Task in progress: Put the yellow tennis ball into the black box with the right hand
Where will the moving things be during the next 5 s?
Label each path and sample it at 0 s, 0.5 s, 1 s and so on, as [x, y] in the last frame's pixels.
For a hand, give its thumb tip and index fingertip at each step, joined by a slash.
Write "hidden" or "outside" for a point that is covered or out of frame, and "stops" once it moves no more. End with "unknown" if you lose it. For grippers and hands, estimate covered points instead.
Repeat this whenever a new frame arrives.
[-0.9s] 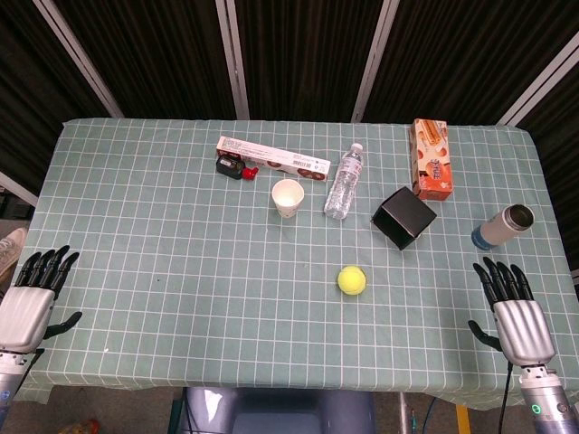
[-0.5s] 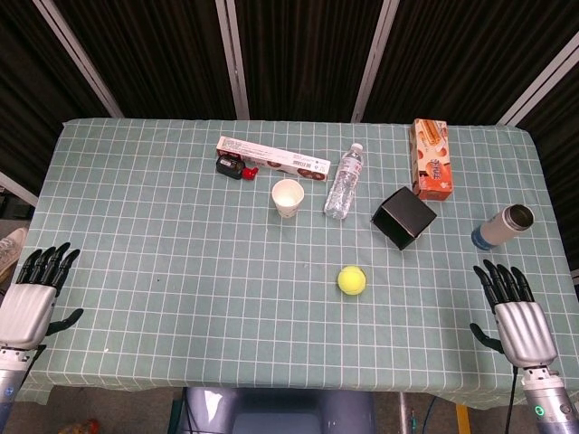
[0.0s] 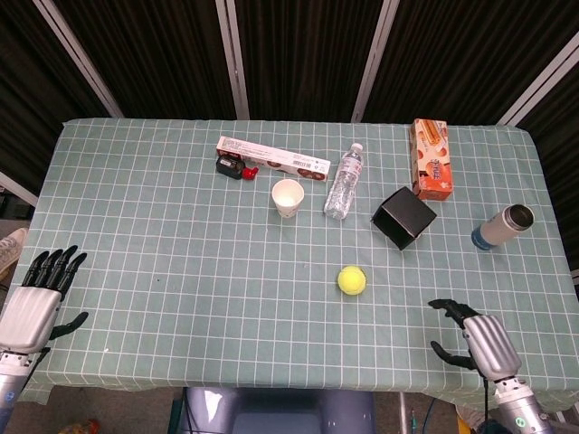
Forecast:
yellow tennis ball: [352, 280] [352, 280] [352, 280] [352, 280] [352, 279] [356, 268] [364, 252] [376, 233] [385, 225] [393, 221] [396, 219]
left robot hand: [87, 314]/[86, 254] [88, 315]/[87, 255] [86, 314]/[85, 254] [82, 312]/[80, 252] [81, 309]/[78, 249] [82, 307]/[79, 247] stops
right robot hand: [432, 343]/[430, 304] [383, 350]/[373, 337] [351, 350]/[347, 356] [341, 335]/[342, 348] [343, 316]/[338, 325] [347, 297]/[339, 296] [356, 280]/[350, 270] [363, 262]/[360, 252] [370, 246]/[368, 236] [373, 248]/[375, 227] [375, 252]/[375, 222]

